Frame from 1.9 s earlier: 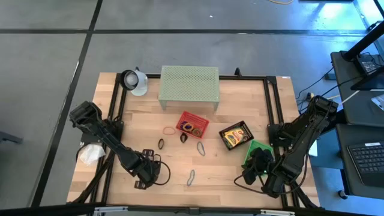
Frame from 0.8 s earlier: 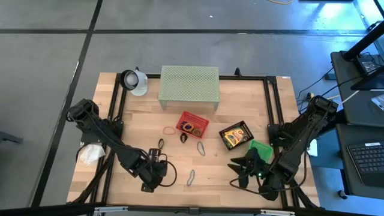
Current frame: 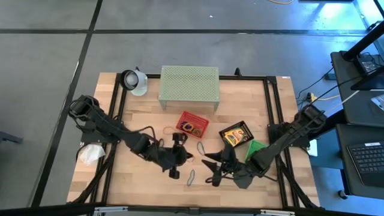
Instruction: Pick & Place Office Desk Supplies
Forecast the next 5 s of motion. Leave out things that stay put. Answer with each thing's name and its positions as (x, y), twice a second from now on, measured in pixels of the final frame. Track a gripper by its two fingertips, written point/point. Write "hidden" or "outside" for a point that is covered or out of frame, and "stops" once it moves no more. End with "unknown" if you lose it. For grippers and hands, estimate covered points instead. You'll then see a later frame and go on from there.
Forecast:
robot's left gripper: (192, 156)/(192, 156) (197, 153)/(197, 153) (199, 155)/(199, 155) (199, 155)/(199, 155) (192, 148)/(191, 153) (176, 150)/(174, 156) (177, 150)/(176, 156) (173, 151)/(172, 156) (167, 144)/(166, 149) (161, 146)/(161, 150) (161, 147)/(160, 151)
robot's right gripper: (202, 160)/(205, 154) (196, 159)/(199, 153) (195, 157)/(197, 153) (195, 156)/(195, 156) (194, 156)/(194, 156) (228, 148)/(228, 148) (254, 158)/(254, 158) (258, 159)/(258, 159) (256, 157)/(256, 157) (253, 161)/(257, 157) (257, 162)/(263, 157)

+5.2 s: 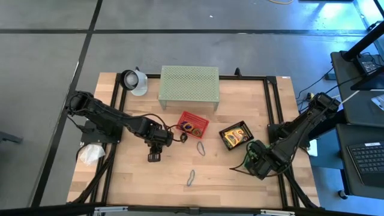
robot's left gripper: (161, 147)/(160, 151) (161, 146)/(161, 151) (161, 145)/(161, 150) (160, 145)/(159, 149) (160, 153)/(160, 153) (182, 164)/(182, 164) (189, 170)/(189, 170) (191, 166)/(191, 166) (192, 166)/(192, 166) (192, 167)/(192, 167) (189, 160)/(188, 163)
robot's right gripper: (257, 163)/(263, 159) (245, 156)/(250, 153) (233, 156)/(236, 153) (229, 158)/(232, 154) (223, 162)/(225, 157) (207, 172)/(208, 166) (195, 162)/(196, 156) (193, 164)/(194, 157) (191, 159)/(192, 153) (187, 161)/(187, 157) (188, 159)/(188, 159)

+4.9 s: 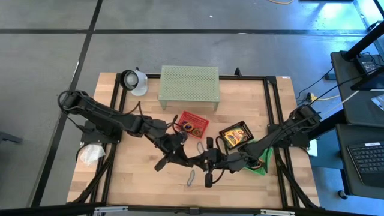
black hair tie: (191, 162) (209, 153) hidden hidden hidden hidden hidden hidden hidden hidden hidden
robot's left gripper: (190, 164)/(189, 166) (179, 152)/(178, 156) (178, 180)/(175, 183) (183, 179)/(181, 182) (183, 175)/(181, 177) (183, 174)/(181, 176) (186, 176)/(184, 179) (184, 170)/(182, 172) (174, 156)/(173, 159) (166, 138)/(166, 141) (166, 132)/(166, 137)
robot's right gripper: (187, 160)/(187, 160) (207, 150)/(207, 150) (246, 156)/(246, 156) (259, 162)/(259, 162) (260, 159)/(260, 159) (259, 155)/(260, 155) (257, 159)/(261, 155) (258, 160)/(263, 156) (260, 157)/(264, 153) (253, 155)/(257, 152) (252, 156)/(255, 153)

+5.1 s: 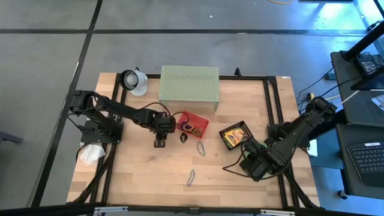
robot's left gripper: (166, 131)/(166, 136) (166, 131)/(166, 137) (167, 134)/(166, 136) (162, 138)/(162, 138) (167, 143)/(167, 143) (174, 149)/(174, 149) (174, 155)/(174, 155) (176, 157)/(176, 157) (178, 159)/(178, 159) (178, 158)/(178, 158) (181, 151)/(179, 155)
robot's right gripper: (251, 156)/(254, 153) (250, 158)/(253, 155) (247, 160)/(250, 157) (243, 160)/(246, 157) (225, 158)/(227, 154) (198, 163)/(199, 156) (184, 158)/(186, 149) (181, 155)/(183, 146) (179, 155)/(181, 146) (180, 150)/(180, 149) (184, 147)/(184, 147)

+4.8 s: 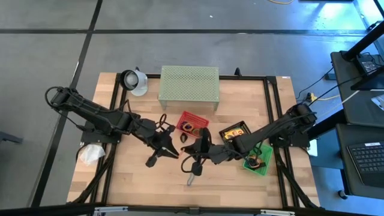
salmon pink hair tie: (181, 154) hidden hidden hidden hidden hidden hidden (253, 156) hidden hidden hidden
robot's left gripper: (179, 156)/(178, 158) (181, 147)/(178, 153) (180, 163)/(177, 168) (181, 171)/(179, 175) (189, 172)/(186, 176) (190, 176)/(186, 179) stops
robot's right gripper: (181, 149)/(181, 149) (203, 145)/(203, 145) (252, 152)/(252, 152) (265, 154)/(265, 154) (262, 155)/(262, 155) (259, 154)/(259, 154) (256, 156)/(260, 153) (259, 158)/(264, 154) (259, 162)/(262, 159) (254, 169)/(258, 166) (255, 166)/(259, 163)

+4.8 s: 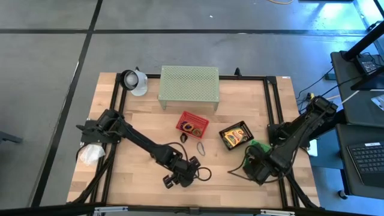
robot's left gripper: (191, 177)/(185, 181) (190, 177)/(184, 181) (190, 177)/(185, 181) (192, 178)/(186, 181) (190, 181)/(185, 183) (187, 185)/(187, 185) (190, 183)/(190, 183) (191, 171)/(191, 171) (192, 169)/(192, 169) (192, 171)/(192, 171) (192, 173)/(192, 173)
robot's right gripper: (255, 166)/(259, 163) (247, 170)/(251, 167) (251, 163)/(255, 161) (232, 160)/(235, 156) (230, 160)/(233, 156) (227, 163)/(230, 159) (227, 162)/(229, 158) (211, 172)/(213, 166) (192, 168)/(196, 158) (189, 169)/(192, 158) (188, 169)/(191, 159)

